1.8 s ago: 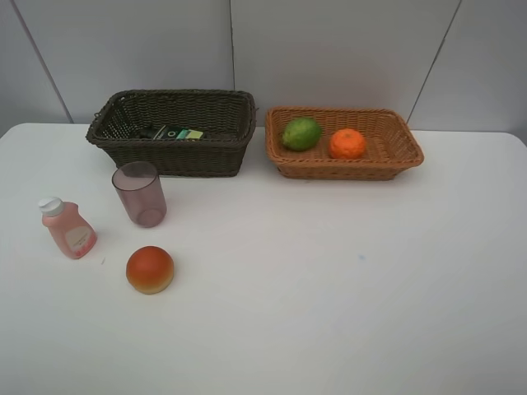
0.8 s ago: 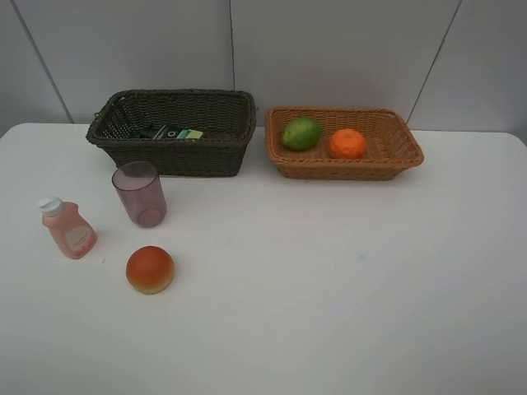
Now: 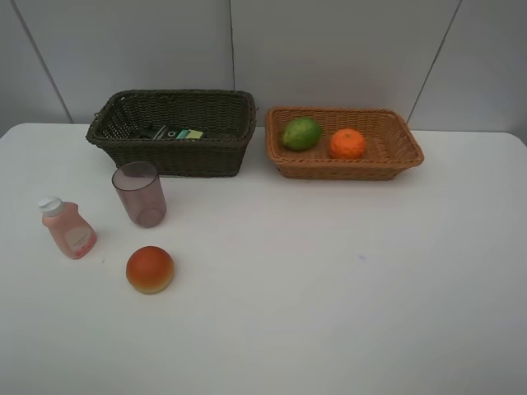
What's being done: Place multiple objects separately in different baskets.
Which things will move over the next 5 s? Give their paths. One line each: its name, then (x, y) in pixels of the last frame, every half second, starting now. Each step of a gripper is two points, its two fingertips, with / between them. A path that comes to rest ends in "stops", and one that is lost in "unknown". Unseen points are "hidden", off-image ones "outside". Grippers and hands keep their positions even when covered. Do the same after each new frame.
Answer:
black robot gripper: outside outside outside (51, 143)/(0, 140) (103, 159)/(53, 149) (166, 183)/(118, 164) (175, 202)/(129, 181) (179, 215)/(138, 194) (174, 208)/(148, 194) (166, 202)/(157, 195) (170, 200)/(161, 193)

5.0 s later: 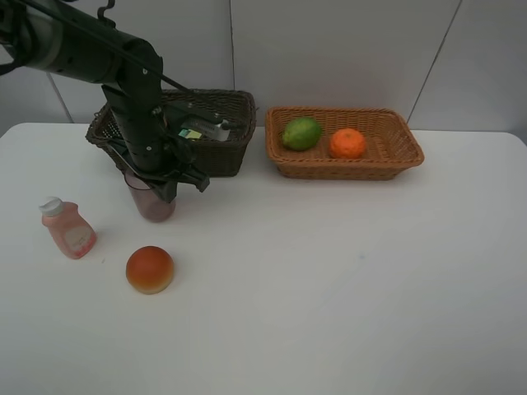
translucent purple cup: (150, 192) (143, 148) (129, 81) (137, 51) (202, 94) (218, 117) (220, 120) stops
black robot gripper: (170, 200)/(161, 193) (165, 155)/(157, 150) (154, 86)/(146, 82) (161, 57)/(153, 53) (220, 96)/(212, 92) (233, 121)/(225, 117) (240, 114)/(217, 110) (244, 103)/(205, 99) (216, 93)/(166, 83) (118, 147)/(60, 136) (82, 204)/(17, 196)

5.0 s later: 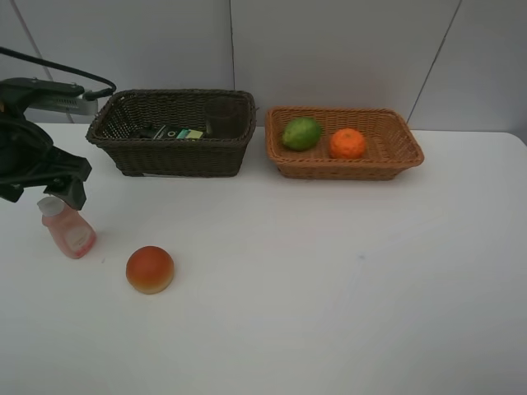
pink bottle with white cap: (68, 229) (68, 229) (68, 229) (73, 230) (74, 229) (75, 227) (76, 225) (81, 171) (83, 96) (107, 98) (123, 114)
black robot gripper: (79, 208)/(14, 201) (93, 218)/(35, 213) (101, 231)/(47, 222) (90, 230)/(64, 223) (90, 229)/(66, 221) (90, 227)/(67, 219) (91, 225)/(68, 218) (97, 172)/(71, 164) (100, 94)/(71, 89) (120, 96)/(94, 91) (133, 110)/(110, 106)

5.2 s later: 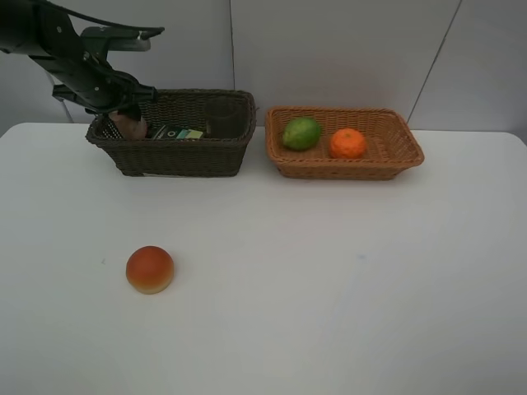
pink bottle with white cap: (128, 124) (131, 127) (135, 129) (137, 130) hidden hidden hidden (137, 130) stops
black robot gripper: (137, 119)/(114, 115) (136, 117)/(103, 114) (135, 114)/(93, 112) (138, 120)/(94, 113) (145, 135)/(110, 116) (151, 153)/(125, 122) (131, 232)/(132, 190) (125, 276)/(138, 230) (136, 278)/(145, 234) (141, 284)/(149, 241) (141, 292)/(150, 247)

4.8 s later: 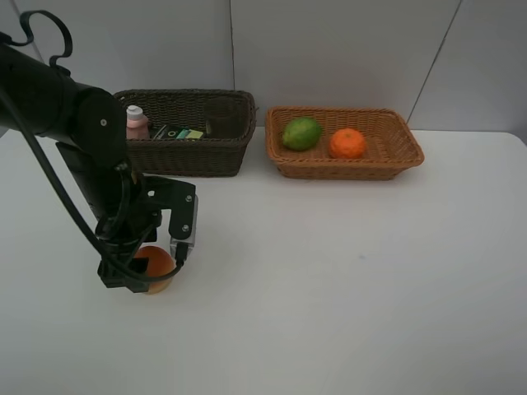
red-yellow peach: (150, 270) (150, 270) (150, 270) (151, 271) (151, 271) (165, 238) (223, 155) (264, 124) (299, 106) (308, 121) (312, 140)
black robot gripper: (142, 290)/(150, 245) (140, 295)/(149, 249) (142, 294)/(150, 252) (144, 289)/(152, 253) (145, 289)/(152, 253) (165, 256)/(168, 221) (232, 169)/(220, 140) (278, 140)/(266, 113) (318, 124)/(310, 99) (327, 136)/(319, 111) (327, 149)/(322, 125)

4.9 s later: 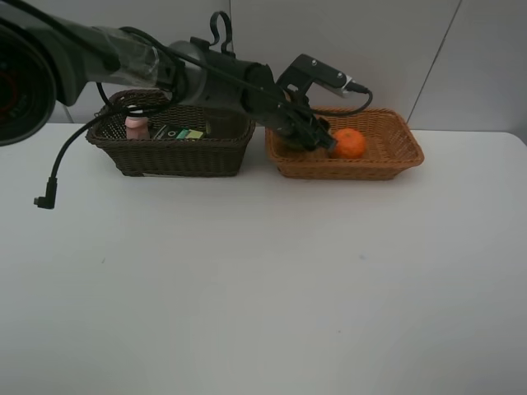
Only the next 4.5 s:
red-yellow peach: (310, 137) (315, 148) (315, 151) stops
black robot gripper: (329, 148)/(320, 124) (323, 152)/(328, 126) (291, 112)/(259, 96) (159, 90)/(104, 85) (35, 115)/(12, 111) outside outside outside outside outside

